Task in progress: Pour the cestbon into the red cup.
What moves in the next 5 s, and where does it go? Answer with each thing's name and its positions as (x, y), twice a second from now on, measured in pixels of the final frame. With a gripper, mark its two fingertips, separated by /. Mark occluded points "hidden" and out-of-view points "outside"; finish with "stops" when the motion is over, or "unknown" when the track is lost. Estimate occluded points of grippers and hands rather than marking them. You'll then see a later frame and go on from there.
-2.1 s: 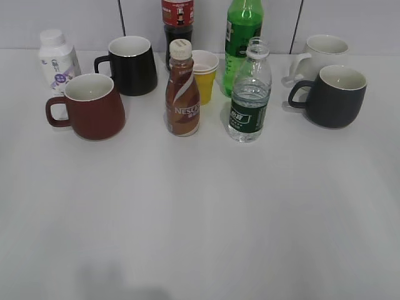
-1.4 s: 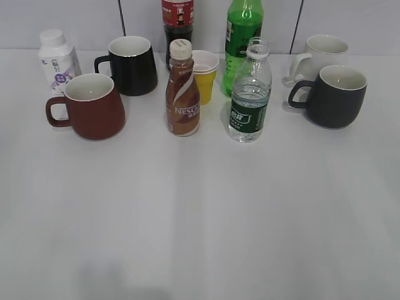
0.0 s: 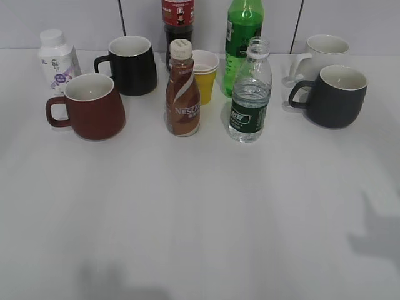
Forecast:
robot's left gripper: outside outside outside (5, 133)/(21, 134) (27, 144)/(44, 145) (31, 117)/(48, 117) (40, 99)/(56, 100) (39, 107)/(55, 108) (47, 109)/(62, 111) (47, 101)/(62, 104) (57, 97)/(72, 100)
robot's right gripper: outside outside (347, 58)/(380, 50) (305, 81)/(333, 71) (301, 75)/(330, 67) (300, 79)/(328, 71) stops

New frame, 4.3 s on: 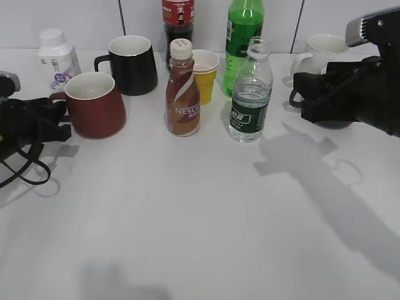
red mug: (91, 105) (92, 105) (94, 105) (97, 106) (105, 107) (113, 109) (152, 140) (183, 147) (186, 146) (189, 150) (190, 151)
clear Cestbon water bottle: (251, 93) (251, 93) (251, 93) (251, 93) (251, 92) (251, 91) (252, 86) (241, 68) (240, 82) (242, 82) (243, 82)
robot's left gripper: (48, 104)/(63, 107) (53, 99)/(67, 102) (67, 98)/(71, 98) (61, 92)/(63, 92) (39, 70)/(41, 71) (76, 82)/(78, 83) (125, 109)/(127, 110) (159, 116)/(161, 117) (164, 112)/(165, 113) (169, 115)/(171, 117) (170, 115)/(171, 117)
robot's right gripper: (299, 80)/(327, 72) (299, 80)/(327, 72) (299, 80)/(327, 72) (261, 104)/(297, 88) (237, 122)/(268, 109) (225, 104)/(255, 95) (232, 105)/(253, 98) (229, 97)/(246, 74) (236, 99)/(244, 69) (243, 90)/(247, 59) (245, 88)/(245, 58)

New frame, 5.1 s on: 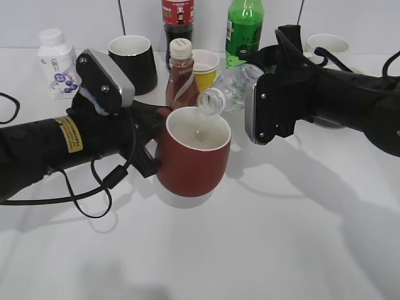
red mug: (190, 151) (192, 156) (192, 158) (192, 159) (192, 160) (191, 161) (193, 155) (189, 139) (141, 108) (81, 79) (91, 85)
clear Cestbon water bottle: (244, 82) (244, 80) (244, 79) (244, 79) (244, 78) (244, 77) (244, 79) (244, 58) (251, 29) (272, 14) (275, 20)
robot's left gripper: (170, 115)/(171, 117) (172, 117)/(173, 119) (174, 119)/(175, 121) (174, 120)/(175, 122) (174, 121)/(175, 123) (174, 122)/(175, 123) (174, 119)/(175, 121) (168, 105)/(170, 107) (111, 85)/(113, 86) (43, 67)/(45, 68) (65, 80)/(67, 80)
robot's right gripper: (244, 88)/(245, 58) (243, 79)/(242, 49) (244, 76)/(241, 46) (244, 75)/(241, 46) (244, 73)/(240, 44) (244, 72)/(240, 43) (244, 77)/(241, 47) (233, 71)/(245, 39) (221, 37)/(246, 15) (243, 20)/(271, 8) (254, 41)/(281, 32)

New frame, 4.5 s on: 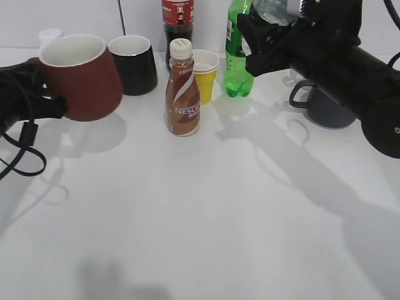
red mug: (79, 77) (91, 85) (104, 93) (114, 99) stops
clear Cestbon water bottle: (273, 14) (276, 20) (278, 27) (279, 36) (272, 53) (265, 71) (260, 81) stops
robot's left gripper: (41, 67)/(43, 67) (66, 80)/(68, 80) (83, 85)/(85, 86) (76, 87)/(90, 89) (57, 86)/(75, 89) (43, 90)/(62, 92) (32, 82)/(51, 84) (15, 83)/(35, 82) (19, 108)/(39, 108) outside outside
robot's right gripper: (243, 20)/(271, 8) (253, 42)/(280, 33) (252, 49)/(279, 40) (252, 49)/(279, 40) (251, 65)/(276, 58) (241, 94)/(263, 87) (235, 102)/(263, 95) (243, 116)/(273, 108) (262, 143)/(293, 134) (321, 169)/(358, 155) outside

